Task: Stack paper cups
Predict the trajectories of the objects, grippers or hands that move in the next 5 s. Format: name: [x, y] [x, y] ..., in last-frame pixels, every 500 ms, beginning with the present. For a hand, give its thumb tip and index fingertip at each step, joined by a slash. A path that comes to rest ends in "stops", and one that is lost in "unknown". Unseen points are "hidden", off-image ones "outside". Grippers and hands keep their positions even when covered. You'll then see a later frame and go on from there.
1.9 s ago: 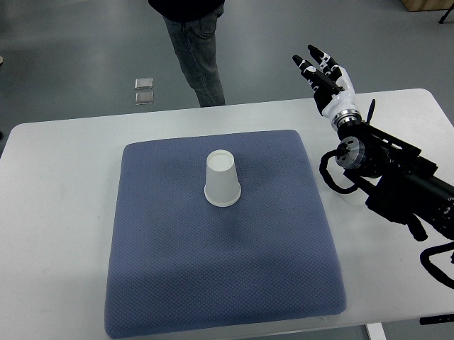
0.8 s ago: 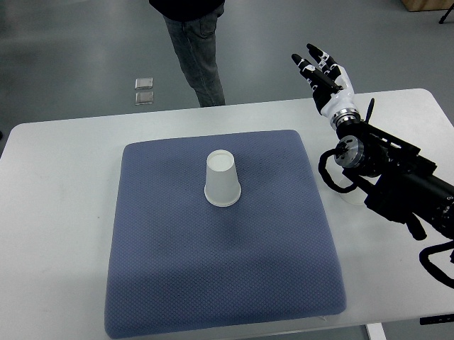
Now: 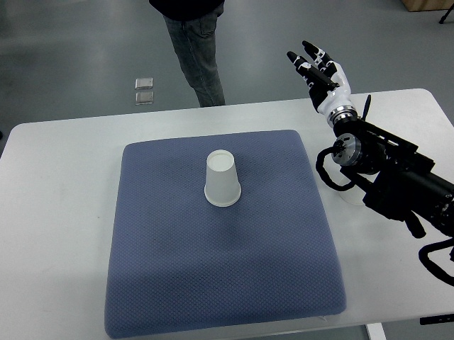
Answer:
white paper cup: [360, 180] [360, 180] [360, 180] [360, 180] [360, 180] [360, 180] [360, 180] [360, 180] [359, 182] [359, 176] [339, 159]
black and white robot hand: [289, 53]/[304, 42] [291, 29]/[306, 11] [301, 54]/[304, 22] [341, 102]/[326, 76] [365, 144]/[339, 126] [374, 171]/[345, 158] [375, 182]/[348, 169] [374, 188]/[348, 175] [365, 191]/[347, 182] [362, 184]/[346, 177] [341, 165]/[325, 158]

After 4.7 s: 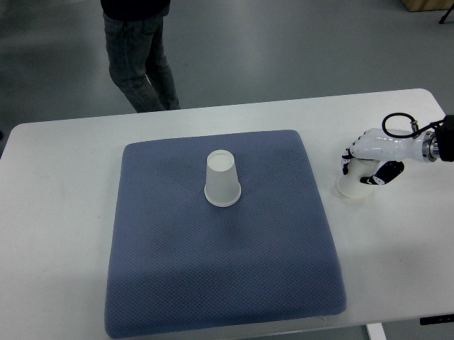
white paper cup: [359, 174] [325, 149] [292, 124] [228, 135] [226, 143] [229, 148] [221, 156] [218, 160] [220, 163] [221, 175] [221, 175]
black and white robot hand: [361, 181]/[345, 174] [328, 154]/[311, 148] [296, 128]/[277, 123] [233, 135]/[211, 133] [231, 145]/[210, 142] [233, 150]/[213, 147] [225, 158]/[205, 156] [221, 163]/[201, 161] [225, 165]/[203, 161] [235, 144]/[210, 134] [247, 107]/[222, 88]

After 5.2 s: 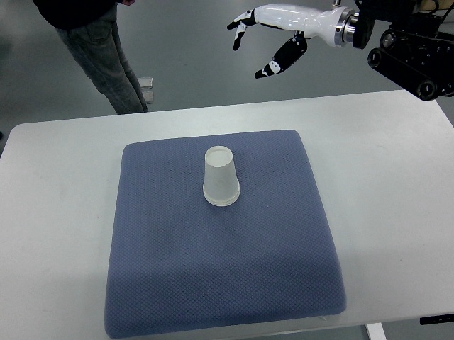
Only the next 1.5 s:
black and white robot hand: [256, 76]/[236, 50] [304, 22]/[305, 14] [320, 17]/[332, 9] [303, 45]/[315, 32]

